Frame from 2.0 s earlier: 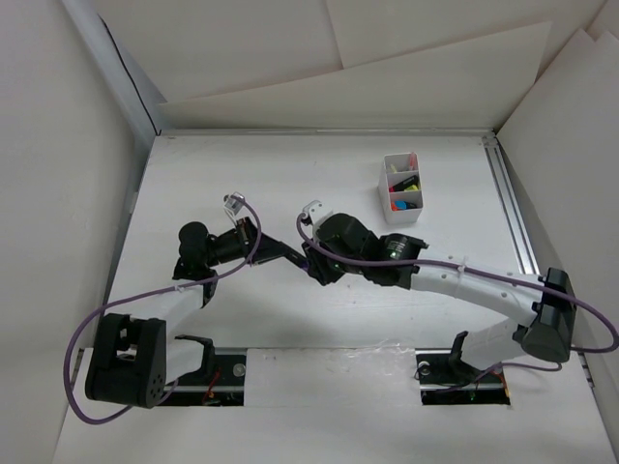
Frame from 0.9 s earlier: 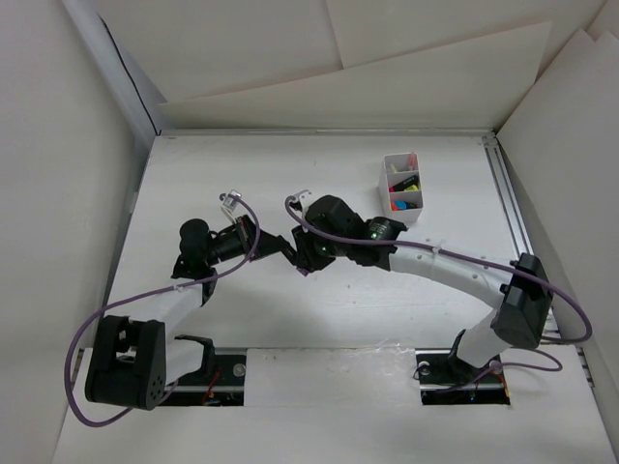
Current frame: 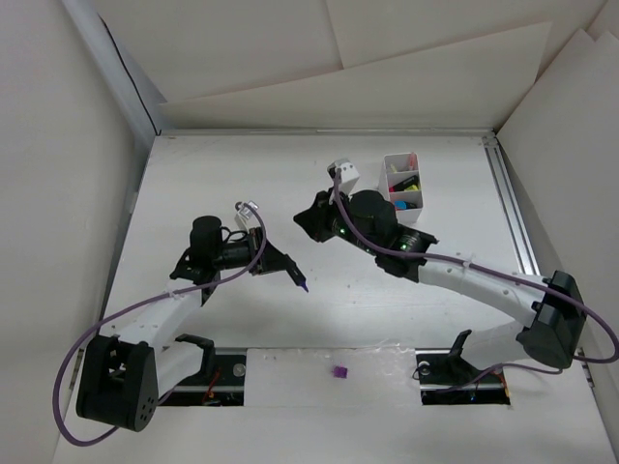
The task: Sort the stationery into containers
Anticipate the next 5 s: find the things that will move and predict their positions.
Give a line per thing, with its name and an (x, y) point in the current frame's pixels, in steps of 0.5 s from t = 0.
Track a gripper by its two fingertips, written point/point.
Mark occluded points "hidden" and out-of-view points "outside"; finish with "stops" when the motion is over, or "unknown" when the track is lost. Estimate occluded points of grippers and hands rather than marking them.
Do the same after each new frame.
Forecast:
black highlighter with purple tip: (293, 273) (293, 271) (292, 269) (292, 268) (293, 267) (292, 266) (293, 266) (292, 265) (291, 264) (290, 263) (287, 240)
purple highlighter cap: (339, 371) (346, 376) (352, 381) (352, 381) (352, 381) (351, 381) (350, 382) (350, 382) (350, 382) hidden hidden
left gripper: (287, 270)/(294, 264) (287, 268)/(294, 262) (286, 267)/(293, 261) (287, 266)/(293, 260) (287, 265)/(293, 258) (286, 264)/(291, 257) (286, 264)/(292, 257) (285, 263)/(291, 256) (284, 263)/(290, 256) (283, 261)/(289, 254) (282, 241)/(285, 232)
right gripper: (295, 218)/(302, 216) (318, 251)/(326, 255) (340, 283)/(350, 295) (355, 333)/(363, 336) (367, 374)/(374, 370) (348, 367)/(357, 365) (335, 357)/(347, 358) (348, 382)/(358, 380) (347, 384)/(356, 381) (344, 381)/(352, 383) (325, 267)/(330, 274)

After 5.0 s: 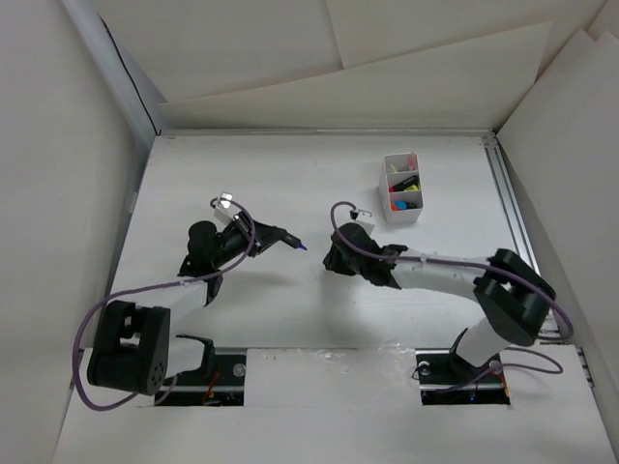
black highlighter with purple tip: (287, 239) (286, 232) (281, 230) (276, 227) (276, 228) (276, 229) (277, 230) (281, 237) (283, 244) stops
purple highlighter cap: hidden (318, 251) hidden hidden hidden hidden hidden (326, 237) stops
left gripper: (281, 240)/(285, 231) (280, 233)/(284, 225) (274, 231)/(279, 223) (269, 229)/(273, 220) (269, 230)/(273, 222) (269, 231)/(273, 223) (270, 231)/(274, 224) (273, 238)/(278, 229) (275, 245)/(279, 236) stops
right gripper: (324, 263)/(329, 270) (312, 248)/(321, 255) (310, 256)/(318, 260) (308, 264)/(315, 264) (309, 252)/(320, 254) (311, 240)/(324, 245) (314, 239)/(328, 242) (320, 236)/(332, 237) (324, 221)/(336, 224) (326, 219)/(336, 219) (326, 230)/(336, 229)

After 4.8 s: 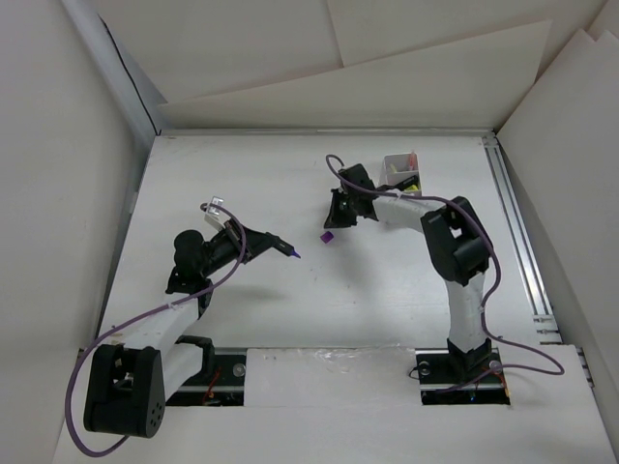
right gripper: (324, 227)/(334, 226) (331, 234)/(340, 235) (329, 244)/(341, 244) (321, 251)/(337, 248) (322, 249)/(338, 244) (322, 246)/(336, 243) (323, 246)/(336, 243) (322, 249)/(336, 246) (320, 255)/(332, 250) (317, 260)/(328, 254) (315, 265)/(323, 258)

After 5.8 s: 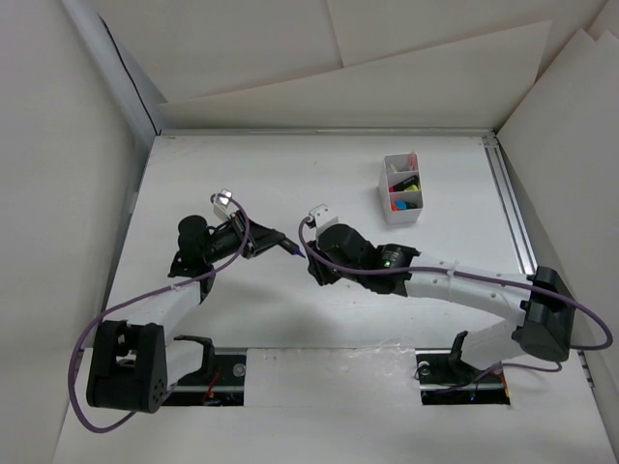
black highlighter with purple tip: (287, 245) (287, 245) (286, 245) (286, 245) (285, 245) (284, 245) (282, 241) (281, 241) (284, 250) (288, 261) (290, 268)
left gripper: (280, 244)/(285, 236) (280, 244)/(285, 236) (279, 244)/(284, 236) (279, 244)/(284, 236) (278, 244)/(283, 236) (278, 244)/(282, 236) (275, 240)/(280, 232) (274, 240)/(279, 232) (279, 249)/(285, 241) (283, 259)/(289, 252) (284, 265)/(291, 258)
right gripper: (310, 274)/(316, 265) (307, 272)/(314, 263) (304, 270)/(311, 262) (301, 268)/(309, 260) (298, 267)/(306, 259) (295, 265)/(304, 257) (292, 261)/(300, 253) (289, 259)/(297, 255) (290, 267)/(299, 272) (298, 259)/(307, 266) (310, 262)/(318, 265)

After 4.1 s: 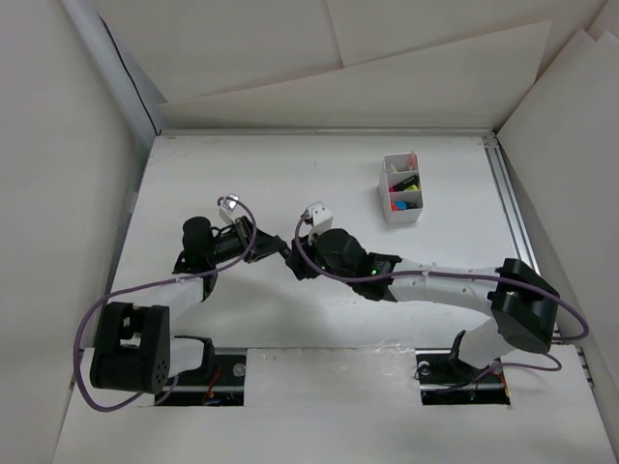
black highlighter with purple tip: (285, 253) (289, 265) (290, 268) (290, 266) (289, 265) (286, 264) stops
left gripper: (280, 251)/(286, 244) (283, 262)/(290, 255) (284, 265)/(291, 258) (284, 263)/(290, 257) (283, 262)/(289, 255) stops
right gripper: (290, 269)/(300, 277) (302, 254)/(310, 261) (314, 272)/(321, 274) (327, 305)/(332, 301) (337, 333)/(341, 325) (323, 316)/(332, 318) (325, 320)/(330, 313) (332, 330)/(330, 312) (325, 328)/(329, 312) (321, 325)/(330, 313) (316, 322)/(328, 314)

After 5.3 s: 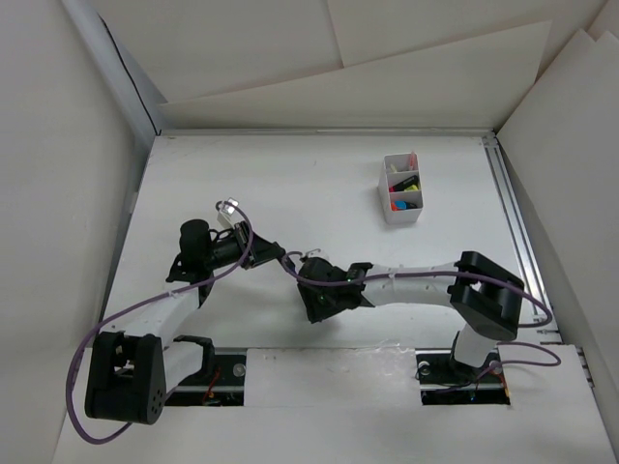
right gripper: (312, 322)/(325, 314) (314, 324)/(326, 318) (316, 323)/(327, 318) (318, 324)/(329, 320) (316, 321)/(327, 317) (313, 316)/(324, 311) (310, 311)/(320, 306) (307, 307)/(317, 301) (304, 302)/(314, 296) (301, 297)/(311, 291) (298, 293)/(307, 285)

